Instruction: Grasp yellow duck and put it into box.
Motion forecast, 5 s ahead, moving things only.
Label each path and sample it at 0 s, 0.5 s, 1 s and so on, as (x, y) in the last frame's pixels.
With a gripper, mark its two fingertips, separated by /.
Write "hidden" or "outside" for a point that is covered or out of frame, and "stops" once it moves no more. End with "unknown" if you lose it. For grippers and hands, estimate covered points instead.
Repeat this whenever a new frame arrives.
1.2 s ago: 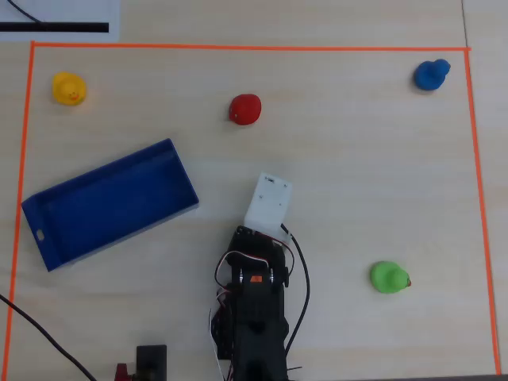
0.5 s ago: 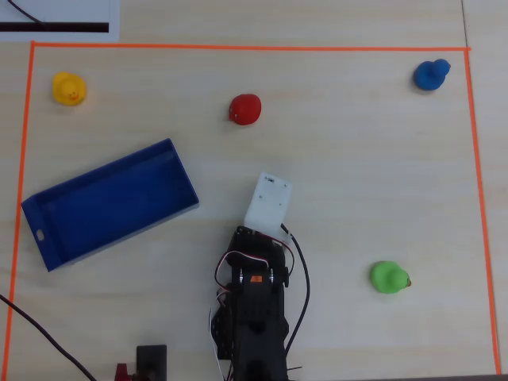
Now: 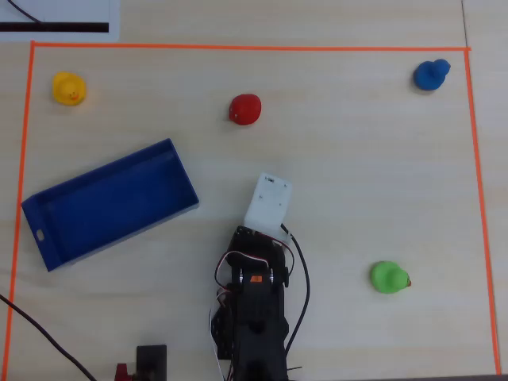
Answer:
yellow rubber duck: (69, 88) (69, 88) (69, 88) (69, 88) (69, 88) (69, 88) (69, 88) (69, 88) (69, 88) (67, 58) hidden
gripper: (254, 236)/(253, 236) (251, 195)/(227, 192) (164, 142)/(117, 147) (107, 111)/(61, 113) (85, 95)/(40, 98) (80, 79)/(39, 87) (79, 80)/(41, 91) (71, 78)/(35, 89) (73, 80)/(42, 89) (81, 73)/(76, 74) (103, 88)/(97, 87)

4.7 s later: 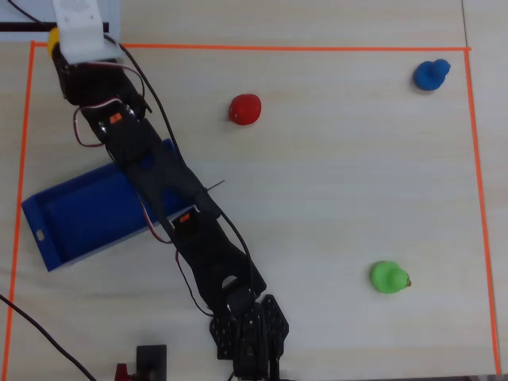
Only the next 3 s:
yellow rubber duck: (66, 43) hidden hidden hidden (91, 233) stops
gripper: (65, 31)/(60, 32) (132, 160)/(127, 159) (111, 203)/(106, 202) (114, 209)/(68, 210) (216, 164)/(216, 164) (256, 237)/(256, 237) (256, 237)/(256, 237)

